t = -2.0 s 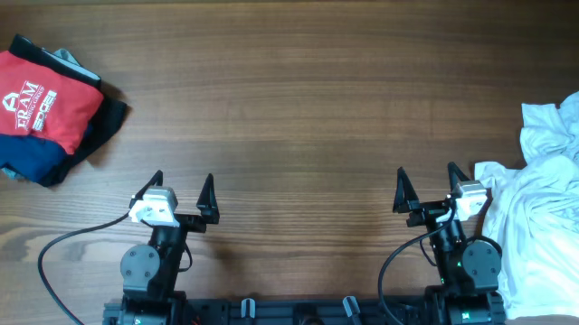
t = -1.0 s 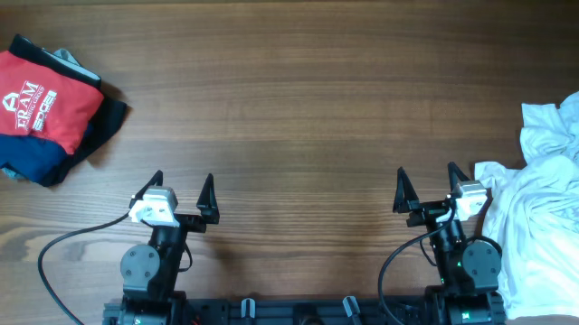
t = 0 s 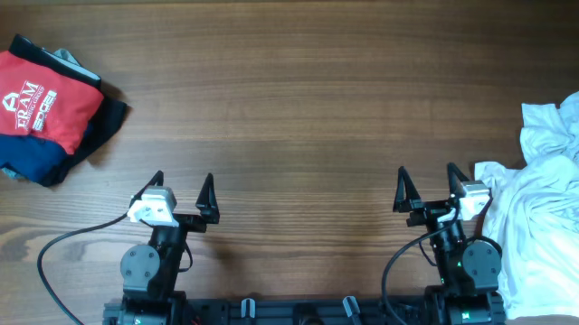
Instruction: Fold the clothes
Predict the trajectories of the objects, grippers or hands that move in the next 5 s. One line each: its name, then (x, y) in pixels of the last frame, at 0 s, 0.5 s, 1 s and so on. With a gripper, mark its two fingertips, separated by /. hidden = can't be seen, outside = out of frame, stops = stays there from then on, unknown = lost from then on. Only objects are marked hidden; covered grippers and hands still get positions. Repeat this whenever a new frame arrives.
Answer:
white t-shirt: (539, 215) (538, 215) (536, 215) (534, 212) (529, 206) (456, 172) (397, 149) (382, 149) stops
robot's left gripper: (162, 172)/(209, 175) (172, 182)/(216, 184) (179, 164)/(223, 160) (182, 165)/(225, 162) (182, 165)/(225, 162) (181, 152)/(224, 150) (186, 153)/(228, 149) (226, 170)/(262, 165) (268, 171)/(287, 168) (239, 141)/(239, 141) (237, 152)/(262, 143)
robot's right gripper: (403, 169)/(448, 164) (404, 167)/(446, 168) (394, 138)/(439, 141) (467, 150)/(505, 171) (490, 171)/(490, 171) (372, 107)/(372, 107) (339, 81)/(377, 89) (439, 129)/(479, 153) (438, 136)/(478, 159) stops

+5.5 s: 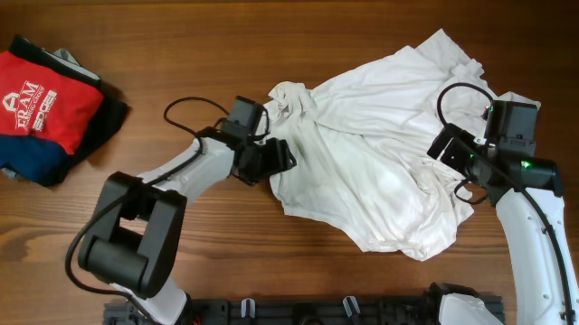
white t-shirt: (382, 149) (335, 136) (292, 127) (286, 125) (286, 125) (286, 125) (286, 125) (277, 126) (272, 130) stops
robot's left gripper: (269, 173)/(294, 165) (263, 160)/(264, 160) (140, 76)/(162, 59) (188, 192)/(224, 167) (211, 206)/(239, 189) (216, 202)/(234, 190) (226, 190)/(226, 189) (177, 199)/(177, 199) (161, 197)/(161, 197) stops
robot's right gripper: (437, 141)/(477, 164) (437, 141)/(477, 165) (437, 142)/(477, 166) (436, 145)/(477, 168) (435, 149)/(477, 171) (435, 149)/(476, 171) (435, 152)/(476, 174) (431, 157)/(471, 178) (412, 160)/(442, 176) (402, 147)/(430, 156) (387, 150)/(414, 152)

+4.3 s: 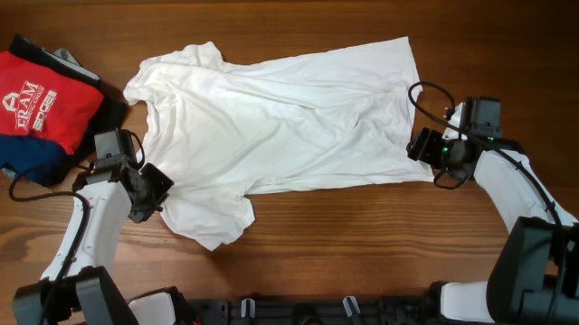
robot's right gripper: (410, 147)/(438, 160) (383, 148)/(413, 150) (404, 151)/(405, 151) (408, 142)/(416, 145) (422, 176)/(448, 190) (411, 189)/(437, 201) (405, 186)/(424, 195) (407, 190)/(426, 202) (410, 190)/(429, 203) (413, 186)/(432, 200) (421, 192)/(421, 192)

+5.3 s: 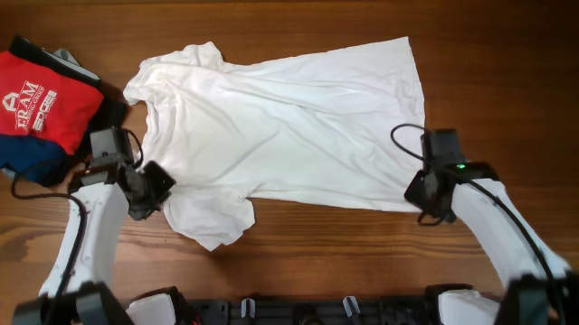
white t-shirt: (279, 135) (301, 132) (323, 163) (330, 104) (338, 28) (321, 71) (330, 77) (360, 146) (338, 83) (324, 48) (320, 75)
robot's left gripper: (167, 194)/(167, 194) (157, 136)/(157, 136) (127, 114)/(127, 114) (190, 34)/(190, 34) outside (186, 94)/(186, 94) (158, 66)/(159, 66) (136, 60)/(136, 60) outside outside (199, 119)/(200, 118)
robot's right gripper: (426, 202)/(427, 203) (505, 159)/(505, 159) (575, 136)/(576, 136) (479, 73)/(479, 73) outside (494, 92)/(494, 92) (569, 49)/(569, 49) outside (480, 33)/(480, 33) outside (480, 126)/(480, 126)

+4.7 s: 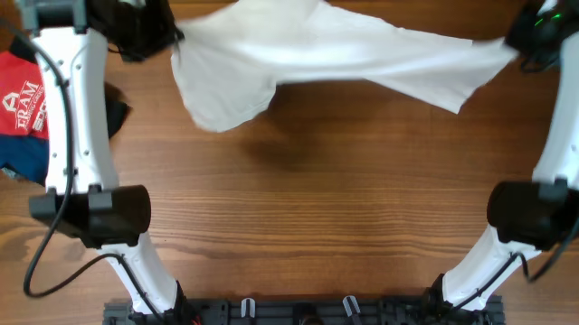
white t-shirt: (317, 54) (323, 89) (327, 117) (325, 118) (323, 118) (322, 114) stops
robot's left gripper: (183, 38)/(183, 37) (203, 164)/(203, 164) (200, 194)/(201, 194) (191, 189)/(191, 189) (186, 182)/(186, 182) (188, 156)/(188, 156) (190, 139)/(190, 139) (193, 135)/(194, 135) (196, 132)/(196, 132) (190, 131)/(200, 125) (174, 169)/(189, 159)
robot's right gripper: (519, 49)/(519, 49) (476, 152)/(476, 152) (483, 202)/(484, 202) (502, 198)/(503, 198) (503, 193)/(504, 193) (494, 162)/(495, 163) (493, 157)/(493, 157) (482, 147)/(482, 147) (476, 149)/(476, 149) (463, 149)/(463, 149) (464, 150)/(464, 150)

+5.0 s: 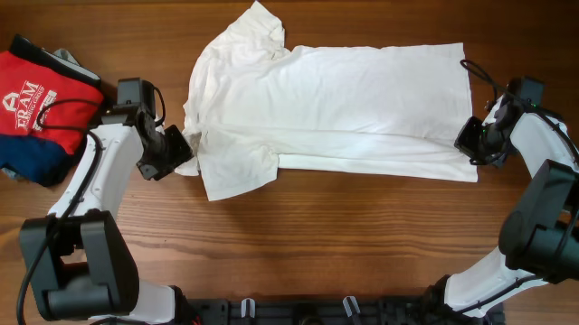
robot's left gripper: (174, 169)/(189, 159) (181, 168)/(181, 168) (151, 150)/(152, 150) (132, 168)/(153, 157) (185, 148)/(205, 142) (253, 172)/(271, 172) (266, 176)/(266, 176) (239, 139)/(239, 139) (246, 111)/(248, 111) (247, 116)/(249, 116) (242, 111)/(250, 110)
robot's right gripper: (464, 150)/(464, 150) (463, 150)/(464, 151) (463, 150)/(464, 151) (463, 150)/(464, 150) (463, 150)/(464, 151) (463, 151)/(463, 152) (463, 151)/(463, 152) (463, 151)/(463, 152) (465, 146)/(465, 147) (463, 135)/(463, 135) (463, 126)/(468, 129)

